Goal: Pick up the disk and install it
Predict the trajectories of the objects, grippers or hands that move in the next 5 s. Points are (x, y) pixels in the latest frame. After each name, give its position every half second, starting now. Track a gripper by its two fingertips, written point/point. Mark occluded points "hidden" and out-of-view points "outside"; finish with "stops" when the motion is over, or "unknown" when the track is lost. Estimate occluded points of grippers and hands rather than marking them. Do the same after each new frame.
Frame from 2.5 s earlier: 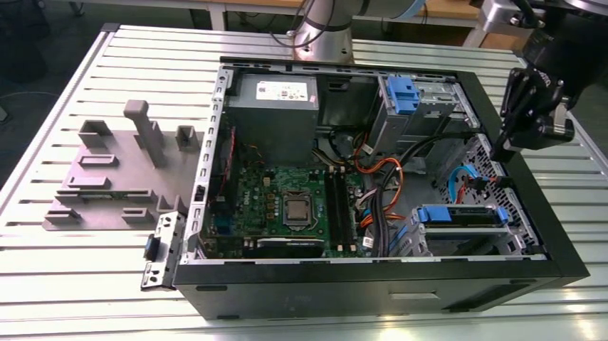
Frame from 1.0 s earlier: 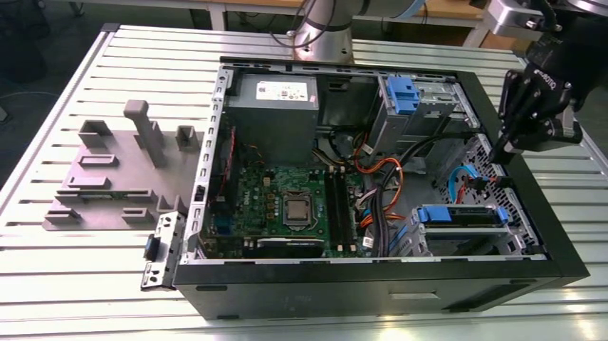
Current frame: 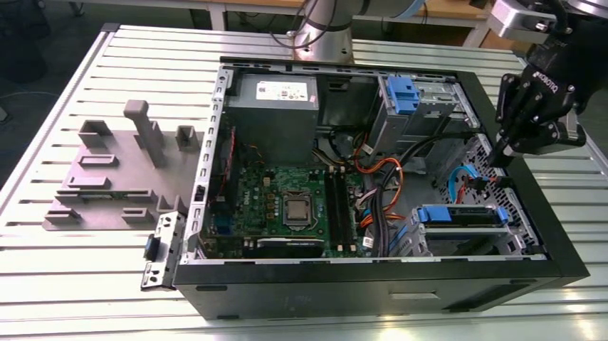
gripper: (497, 164)/(497, 164) (497, 165)/(498, 165) (498, 165)/(499, 166) (499, 165)/(499, 166) (497, 164)/(500, 168) (499, 162)/(504, 170) (500, 162)/(506, 170) (501, 164)/(508, 172) (501, 164)/(508, 172) (502, 165)/(509, 173) (501, 163)/(513, 175)

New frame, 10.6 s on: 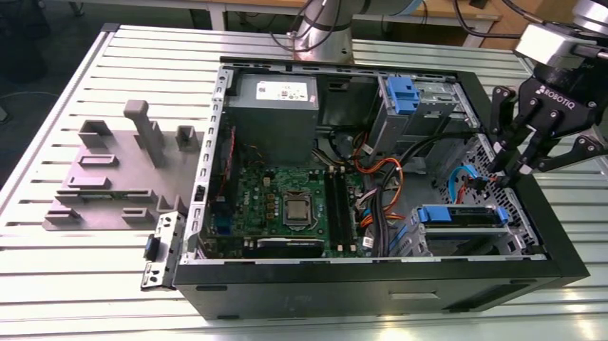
gripper: (496, 172)/(509, 183) (497, 172)/(510, 183) (498, 172)/(512, 184) (499, 173)/(513, 184) (504, 177)/(508, 181) (504, 177)/(508, 181) (502, 175)/(506, 179) (500, 176)/(504, 179) (499, 180)/(503, 184) (500, 184)/(504, 188) (497, 185)/(501, 189)

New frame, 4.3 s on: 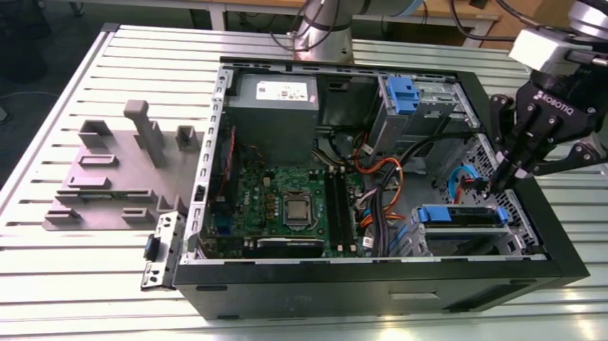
gripper: (500, 183)/(504, 187) (498, 185)/(502, 188) (497, 187)/(501, 190) (498, 190)/(503, 193) (495, 190)/(499, 194) (493, 190)/(497, 194) stops

